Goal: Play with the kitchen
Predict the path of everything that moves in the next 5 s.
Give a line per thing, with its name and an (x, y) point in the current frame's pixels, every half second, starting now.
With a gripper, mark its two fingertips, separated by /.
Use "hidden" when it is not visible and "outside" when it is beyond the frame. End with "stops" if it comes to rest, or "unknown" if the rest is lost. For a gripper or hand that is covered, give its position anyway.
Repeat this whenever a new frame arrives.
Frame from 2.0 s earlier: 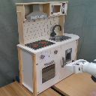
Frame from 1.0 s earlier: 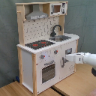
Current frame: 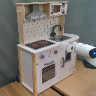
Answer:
gripper: (61, 43)/(68, 43) (61, 38)/(68, 39) (63, 34)/(70, 38) (62, 33)/(69, 38) (60, 32)/(66, 38) (58, 29)/(63, 36) (57, 27)/(61, 34) (57, 27)/(61, 35) (58, 28)/(60, 35) (57, 29)/(59, 36) (58, 32)/(58, 38)

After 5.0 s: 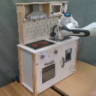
small steel pot: (59, 40) (59, 40) (59, 40) (59, 40) (59, 40) (59, 40) (59, 40) (59, 39) (59, 37) (61, 36) (59, 35)
gripper: (58, 32)/(58, 38) (59, 34)/(59, 40) (59, 36)/(59, 41) (58, 38)/(59, 42) (58, 39)/(58, 43) (57, 40)/(58, 43) (57, 42)/(57, 42) (56, 40)/(56, 40) (58, 38)/(58, 38) (61, 37)/(61, 37) (59, 35)/(59, 35)

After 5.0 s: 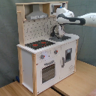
small steel pot: (59, 35) (54, 34) (49, 35) (44, 35) (41, 36) (38, 36) (35, 37) (35, 41) (36, 42) stops
gripper: (59, 35)/(59, 35) (55, 35)/(55, 35) (50, 36)/(50, 36) (46, 36)/(46, 36) (42, 37)/(42, 37) (40, 37)/(40, 37) (37, 38)/(37, 38) (36, 43)/(36, 43) (35, 41)/(38, 45) (37, 37)/(40, 42) (38, 35)/(41, 41)

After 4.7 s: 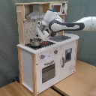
gripper: (37, 36)/(40, 41) (38, 34)/(42, 40) (40, 32)/(44, 38) (42, 31)/(46, 37) (44, 29)/(49, 36) (46, 28)/(52, 35) (49, 27)/(54, 34) (51, 27)/(57, 34) (53, 27)/(59, 34) (55, 27)/(61, 34) (58, 26)/(64, 34)

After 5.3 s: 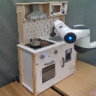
gripper: (60, 26)/(65, 33) (63, 24)/(68, 32) (65, 25)/(70, 32) (62, 27)/(67, 34) (58, 31)/(64, 36) (55, 36)/(60, 40) (53, 41)/(58, 44) (52, 45)/(57, 48) (52, 49)/(56, 53) (52, 51)/(55, 55) (51, 51)/(54, 57)

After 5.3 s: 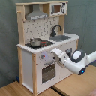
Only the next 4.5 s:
gripper: (51, 51)/(53, 57) (50, 51)/(51, 58) (49, 52)/(50, 58) (48, 52)/(49, 58) (48, 52)/(49, 58) (48, 52)/(49, 58) (46, 53)/(47, 59) (43, 54)/(44, 60) (41, 55)/(43, 60) (41, 56)/(42, 58)

